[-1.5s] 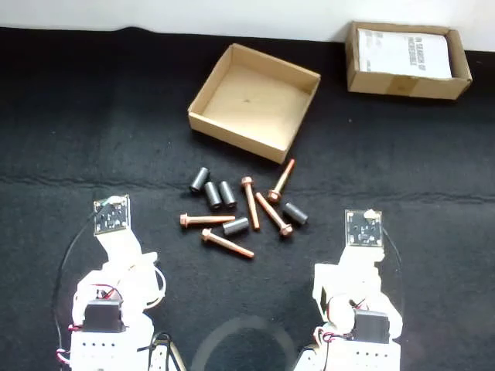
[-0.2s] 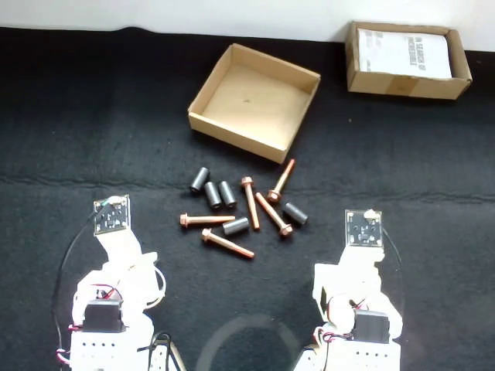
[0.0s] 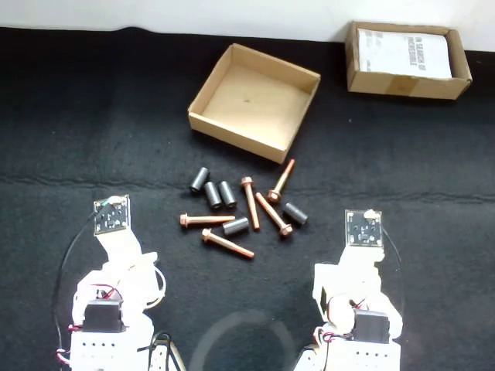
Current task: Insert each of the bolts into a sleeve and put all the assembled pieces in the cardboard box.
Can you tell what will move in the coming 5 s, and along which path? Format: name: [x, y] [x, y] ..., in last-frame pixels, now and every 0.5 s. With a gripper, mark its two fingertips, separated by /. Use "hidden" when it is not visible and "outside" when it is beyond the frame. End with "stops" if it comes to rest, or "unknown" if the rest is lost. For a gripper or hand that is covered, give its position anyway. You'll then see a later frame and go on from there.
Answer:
left gripper: [133, 263]/[139, 263] [134, 264]/[140, 264] [135, 265]/[141, 265] [96, 256]/[102, 254] [88, 257]/[94, 256] [92, 246]/[98, 244] [96, 235]/[102, 232] [106, 237]/[112, 233] stops
right gripper: [331, 272]/[337, 272] [331, 272]/[337, 272] [331, 272]/[337, 272] [331, 272]/[337, 272] [331, 233]/[337, 233] [340, 214]/[347, 214] [348, 196]/[356, 196] [305, 198]/[316, 195] [288, 216]/[306, 208] stops

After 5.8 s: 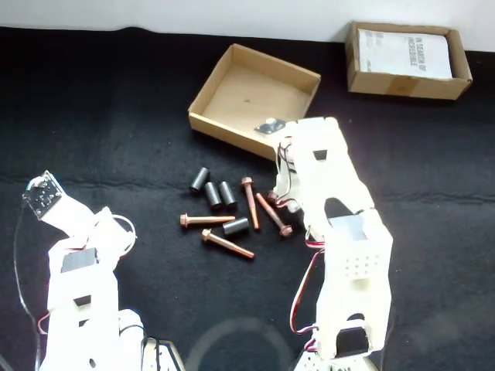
left gripper: [106, 240]/[112, 236] [108, 241]/[114, 237] [110, 242]/[116, 238] [133, 241]/[139, 240] [161, 239]/[167, 242] [189, 231]/[194, 238] [224, 214]/[225, 226] [255, 210]/[249, 224] [271, 208]/[260, 222] [275, 213]/[268, 220] [287, 207]/[282, 213]
right gripper: [292, 220]/[300, 208] [327, 197]/[339, 188] [363, 174]/[378, 169] [384, 208]/[400, 207] [402, 257]/[417, 261] [424, 297]/[439, 306] [436, 299]/[450, 310] [436, 299]/[450, 310] [436, 299]/[450, 310] [436, 299]/[450, 310] [431, 291]/[445, 300]

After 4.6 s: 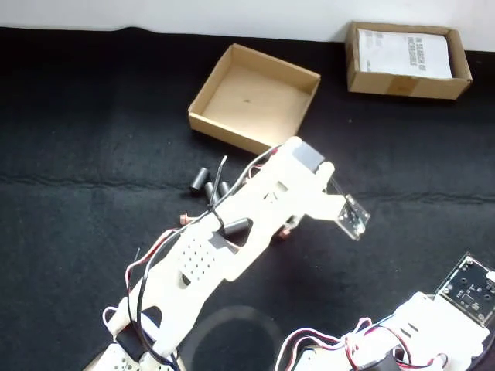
dark metal sleeve: hidden hidden hidden hidden hidden [305, 200] [282, 201] [273, 204] [273, 204] hidden hidden
copper flange bolt: [273, 217] hidden hidden hidden hidden [152, 125] [146, 152] [227, 165] [275, 162] [280, 167] [279, 171]
left gripper: [275, 214]/[270, 220] [289, 205]/[285, 211] [300, 184]/[300, 191] [273, 138]/[280, 144] [198, 87]/[210, 90] [137, 117]/[153, 118] [127, 144]/[145, 144] [215, 151]/[233, 153] [270, 149]/[285, 155] [276, 153]/[292, 158] [275, 157]/[291, 162]
right gripper: [436, 299]/[450, 310] [430, 288]/[444, 298] [406, 269]/[422, 275] [360, 244]/[378, 243] [322, 217]/[341, 213] [295, 196]/[315, 193] [271, 199]/[291, 195] [261, 202]/[282, 198] stops

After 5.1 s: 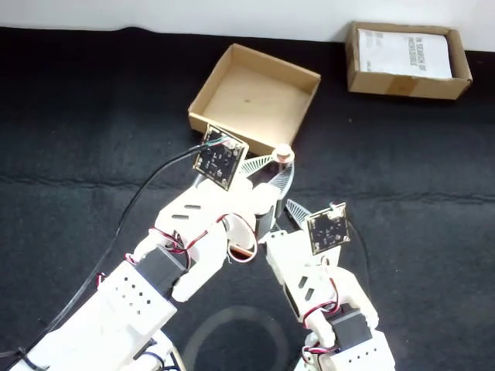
dark metal sleeve: hidden [279, 202] [280, 202] [282, 202] hidden hidden [282, 202] [282, 202] [288, 200] [296, 196] [306, 182]
copper flange bolt: [278, 172] [278, 172] [280, 171] [280, 172] [283, 179] [283, 183] [280, 204] [280, 206] [287, 201] [294, 195] [304, 180]
left gripper: [275, 158]/[290, 163] [275, 158]/[290, 163] [276, 156]/[291, 162] [277, 157]/[292, 163] [278, 166]/[293, 172] [277, 170]/[294, 177] [271, 187]/[298, 202] [261, 185]/[288, 204] [177, 187]/[192, 195] [108, 192]/[114, 191] [104, 210]/[110, 209]
right gripper: [261, 202]/[282, 198] [268, 200]/[288, 196] [269, 200]/[290, 196] [271, 199]/[291, 196] [271, 199]/[291, 196] [271, 199]/[291, 196] [271, 199]/[291, 196] [271, 199]/[291, 196] [277, 196]/[298, 191] [284, 190]/[306, 184] [293, 175]/[316, 169]

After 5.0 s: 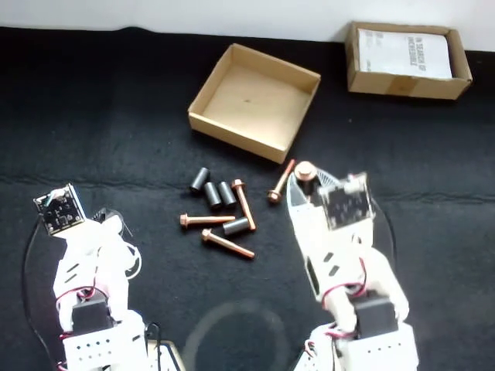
dark metal sleeve: [306, 182] [292, 155] hidden hidden [275, 119] hidden hidden [275, 119] stops
copper flange bolt: [304, 180] [292, 151] [278, 114] [269, 107] [270, 110] hidden hidden [271, 111] stops
right gripper: [293, 175]/[316, 169] [282, 150]/[302, 145] [270, 118]/[287, 112] [265, 112]/[281, 106] [265, 108]/[289, 101] [252, 123]/[275, 114] [229, 173]/[251, 161] [219, 195]/[240, 181] [211, 199]/[232, 184] stops

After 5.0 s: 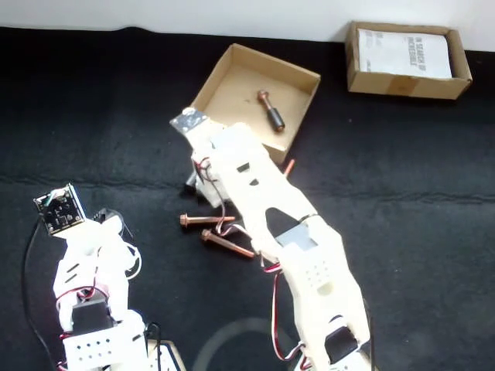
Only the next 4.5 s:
dark metal sleeve: [206, 194] [200, 196] [198, 196] [193, 198] [189, 201] [188, 204] stops
left gripper: [104, 210]/[110, 209] [104, 210]/[110, 209] [104, 210]/[110, 209] [104, 210]/[110, 209] [104, 210]/[110, 209] [104, 210]/[110, 209] [104, 210]/[110, 209] [104, 210]/[110, 209] [110, 229]/[116, 227] [120, 222]/[126, 221]
right gripper: [213, 200]/[230, 187] [213, 191]/[233, 179] [212, 190]/[232, 177] [208, 192]/[227, 179] [206, 193]/[220, 183] [211, 177]/[223, 169] [219, 151]/[231, 143] [285, 127]/[300, 121] [348, 187]/[365, 184] [381, 217]/[399, 218]

